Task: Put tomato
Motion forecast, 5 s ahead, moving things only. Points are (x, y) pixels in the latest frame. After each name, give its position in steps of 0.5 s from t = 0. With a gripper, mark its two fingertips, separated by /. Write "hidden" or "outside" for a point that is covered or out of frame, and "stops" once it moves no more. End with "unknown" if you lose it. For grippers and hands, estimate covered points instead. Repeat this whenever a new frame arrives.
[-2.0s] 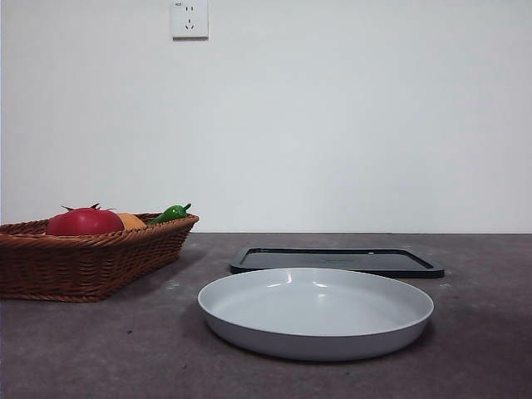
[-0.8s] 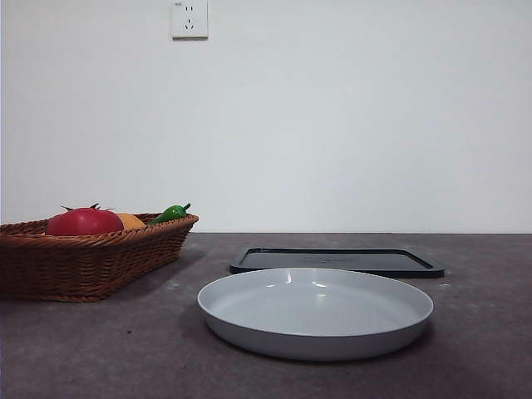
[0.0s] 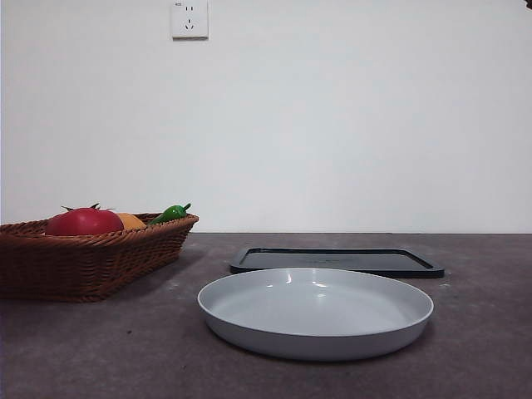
red tomato: (84, 241) (84, 241) (84, 241) (84, 241) (84, 241) (83, 237) (209, 138) (288, 221) (301, 267) (302, 274) (303, 275)
left gripper: outside outside (67, 88)/(3, 118) (108, 171)/(45, 186) (120, 238)/(56, 243) (113, 246)/(63, 246) (239, 138)/(199, 159) (321, 232)/(270, 232) (337, 282)/(282, 271) (339, 269)/(272, 260) (294, 166)/(230, 177)

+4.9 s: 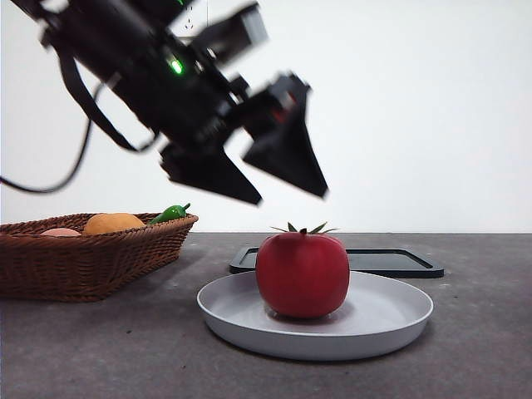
red tomato: (303, 275) (303, 275) (303, 275) (303, 275) (303, 275) (303, 275) (303, 275) (303, 275) (303, 275) (280, 170) (310, 159)
left gripper: (324, 197)/(259, 203) (177, 48)/(117, 80) outside outside outside outside outside outside outside outside outside
right gripper: outside outside outside outside outside (337, 103)/(387, 154) (283, 170)/(342, 200) (255, 218)/(319, 235) (256, 266)/(323, 268) (238, 163)/(299, 176) (277, 156)/(329, 163)

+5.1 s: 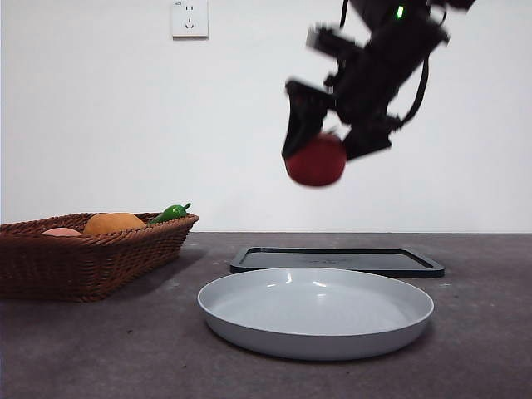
red tomato: (315, 160) (322, 214) (330, 234) stops
right gripper: (283, 158)/(334, 163) (293, 213)/(339, 214) (301, 234)/(347, 234) (299, 238)/(347, 239) (296, 237)/(349, 240) (307, 181)/(361, 189) (340, 80)/(398, 98) outside outside outside outside

